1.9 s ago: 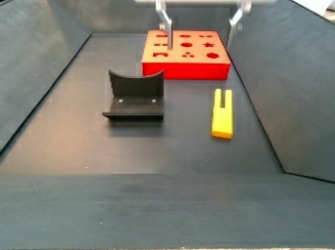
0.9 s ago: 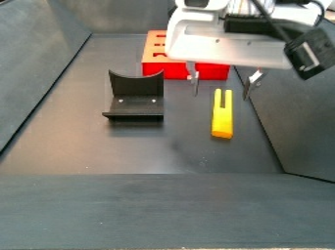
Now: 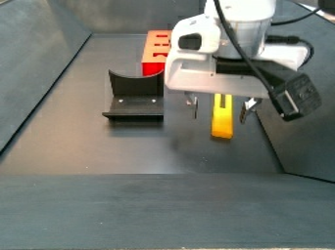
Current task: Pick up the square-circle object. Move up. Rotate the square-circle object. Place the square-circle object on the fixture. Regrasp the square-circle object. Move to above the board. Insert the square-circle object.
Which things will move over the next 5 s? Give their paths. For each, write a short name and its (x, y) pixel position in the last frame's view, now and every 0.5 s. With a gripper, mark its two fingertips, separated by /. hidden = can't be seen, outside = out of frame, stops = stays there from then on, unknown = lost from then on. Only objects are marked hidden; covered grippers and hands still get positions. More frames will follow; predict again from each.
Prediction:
yellow two-pronged square-circle peg: (222, 114) (222, 114) (225, 114) (229, 114) (231, 108) (233, 103) (221, 86) (217, 72) (221, 72) (228, 75) (234, 79)
gripper: (197, 116)/(238, 121) (198, 125)/(238, 129) (212, 125)/(236, 128) (219, 125)/(236, 127) (220, 126)/(238, 129) (222, 116)/(240, 119) (212, 99)/(231, 102) (203, 83)/(222, 87) (204, 82)/(222, 89) (206, 81)/(221, 90) (209, 80)/(218, 91)

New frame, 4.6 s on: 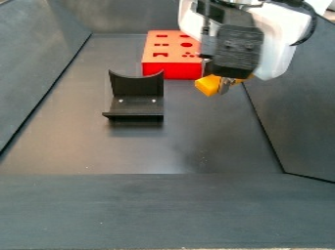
yellow two-pronged square-circle peg: (229, 76) (235, 80) (238, 86) (239, 91) (237, 97) (232, 100) (227, 102) (222, 104) (218, 116) (216, 126) (215, 133)
gripper: (207, 81)/(220, 90) (209, 80)/(218, 91) (212, 80)/(214, 91) (215, 80)/(211, 90) (218, 82)/(208, 89) (221, 83)/(205, 88) (222, 85)/(204, 86) (223, 88)/(204, 87) (220, 103)/(202, 102) (218, 112)/(201, 112) (223, 118)/(192, 118)

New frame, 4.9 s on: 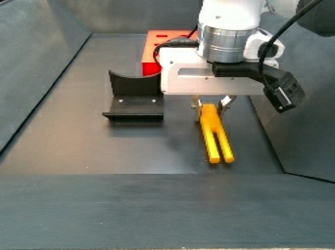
gripper: (216, 117)/(200, 117) (227, 110)/(189, 110) (231, 93)/(190, 92) (233, 82)/(193, 86) (227, 83)/(197, 95) (221, 80)/(203, 99) (214, 78)/(211, 101) (208, 77)/(218, 102) (201, 78)/(225, 101) (196, 80)/(231, 99) (193, 83)/(234, 95)

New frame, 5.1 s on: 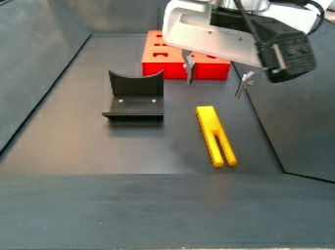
yellow two-pronged square-circle peg: (215, 135) (215, 135) (215, 135) (215, 135) (213, 135) (213, 133) (216, 118) (218, 103) (223, 82) (230, 59) (204, 56)
gripper: (192, 83)/(234, 94) (192, 87)/(234, 90) (192, 96)/(233, 98) (191, 109)/(229, 110) (190, 117)/(227, 118) (199, 118)/(216, 118) (201, 102)/(219, 103) (202, 85)/(221, 86) (205, 67)/(226, 69) (209, 45)/(231, 47) (191, 43)/(212, 45)

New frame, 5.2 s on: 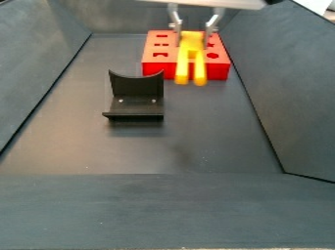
yellow two-pronged square-circle peg: (191, 56) (165, 58) (143, 46) (137, 38) (137, 34) (139, 33) (140, 45) (139, 74) (139, 79) stops
gripper: (182, 44)/(202, 46) (159, 47)/(178, 49) (140, 43)/(159, 45) (126, 20)/(145, 22) (127, 16)/(146, 17) (129, 14)/(148, 13) (130, 25)/(148, 24) (131, 53)/(147, 53) (120, 58)/(157, 58) (115, 30)/(155, 29) (122, 16)/(164, 15)

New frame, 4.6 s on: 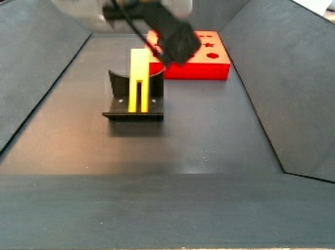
gripper: (114, 25)/(155, 24) (127, 16)/(169, 15) (149, 16)/(191, 15) (171, 33)/(208, 35) (174, 48)/(206, 55) (176, 50)/(201, 58) (180, 52)/(195, 58) (183, 54)/(189, 57) (176, 54)/(177, 56) (162, 55)/(161, 56) (151, 55)/(147, 56)

